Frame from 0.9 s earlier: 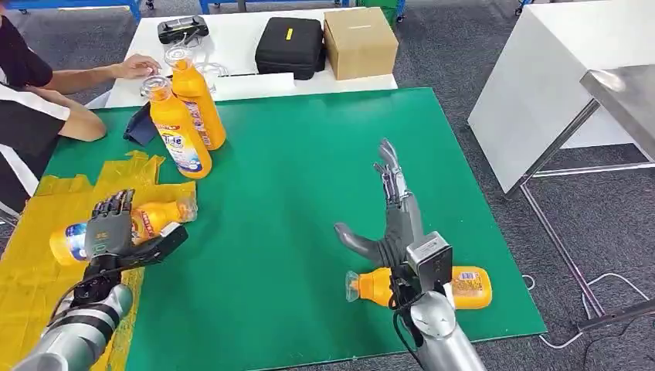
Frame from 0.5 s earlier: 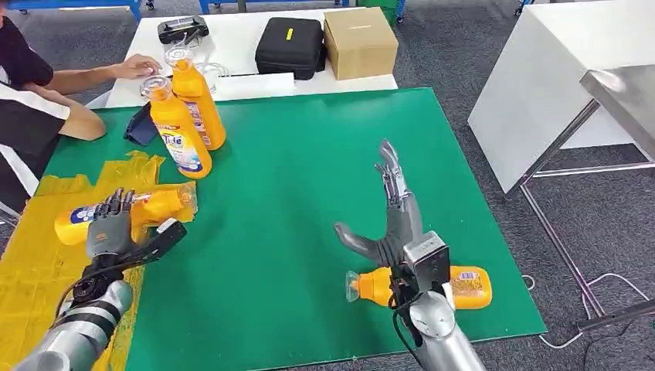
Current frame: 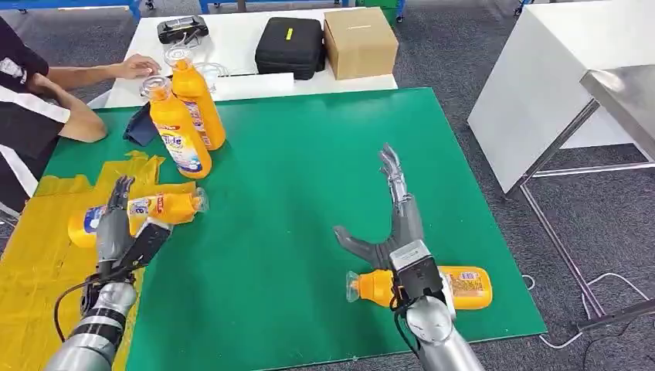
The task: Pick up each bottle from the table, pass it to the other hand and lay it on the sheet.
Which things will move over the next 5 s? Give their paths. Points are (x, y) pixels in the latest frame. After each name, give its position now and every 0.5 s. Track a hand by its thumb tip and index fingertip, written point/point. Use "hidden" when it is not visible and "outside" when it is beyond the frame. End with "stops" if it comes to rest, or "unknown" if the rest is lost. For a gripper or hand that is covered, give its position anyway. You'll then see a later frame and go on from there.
orange detergent bottle: (135, 215) (140, 233) (138, 226) (134, 199) (128, 142) (128, 118) (134, 118) (139, 117) stops
orange detergent bottle: (422, 287) (422, 287) (422, 287) (422, 286) (422, 283) (412, 266) (395, 239) (377, 212) (354, 194) (302, 193) (276, 202)
left robot hand: (154, 228)/(131, 178) (146, 208)/(64, 155) (160, 216)/(79, 156) (170, 220)/(91, 156) (175, 220)/(98, 155) (192, 226)/(122, 157) (216, 236)/(159, 161) (240, 247)/(196, 165) (254, 250)/(225, 168) (266, 245)/(245, 170) (266, 241)/(248, 165)
right robot hand: (336, 228)/(386, 146) (342, 246)/(388, 162) (394, 279)/(397, 225) (429, 299)/(410, 261) (438, 300)/(426, 259) (431, 288)/(427, 246) (413, 266)/(417, 224) (395, 245)/(407, 203) (365, 232)/(383, 187) (314, 232)/(332, 182) (293, 241)/(307, 192)
human hand on the left: (34, 81)/(29, 76) (61, 95)/(63, 106) (97, 162)/(107, 187) (121, 186)/(137, 214) (128, 147)/(148, 159) (120, 124)/(138, 130) (102, 113)/(114, 119) (83, 102)/(91, 107) (86, 100)/(93, 106) (90, 100)/(99, 108) (90, 100)/(99, 108)

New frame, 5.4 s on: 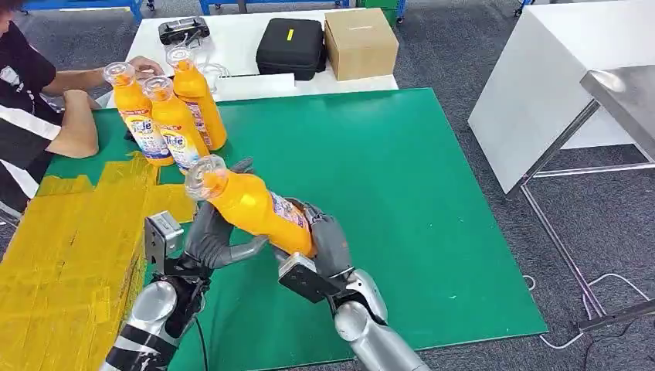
orange detergent bottle: (256, 210) (235, 213) (232, 211) (211, 205) (165, 205) (134, 224) (115, 231) (125, 216) (124, 225) stops
left robot hand: (266, 238)/(251, 161) (264, 239)/(255, 168) (264, 236)/(257, 186) (238, 228)/(224, 182) (185, 220)/(174, 177) (158, 234)/(154, 194) (138, 244)/(130, 199) (142, 237)/(125, 195) (157, 244)/(137, 194) (206, 263)/(159, 197) (215, 292)/(172, 220)
right robot hand: (276, 249)/(287, 200) (257, 258)/(263, 203) (251, 261)/(256, 201) (264, 257)/(279, 191) (308, 241)/(326, 170) (351, 227)/(348, 162) (360, 223)/(354, 160) (361, 223)/(356, 162) (370, 233)/(368, 169) (408, 279)/(410, 198) (427, 301)/(427, 218)
human hand on the left: (90, 100)/(99, 108) (90, 100)/(99, 108) (90, 100)/(99, 108) (90, 100)/(99, 108) (90, 100)/(99, 108) (89, 101)/(98, 108) (90, 101)/(99, 108) (92, 100)/(102, 107) (92, 99)/(102, 107) (85, 97)/(95, 104) (66, 87)/(72, 95)

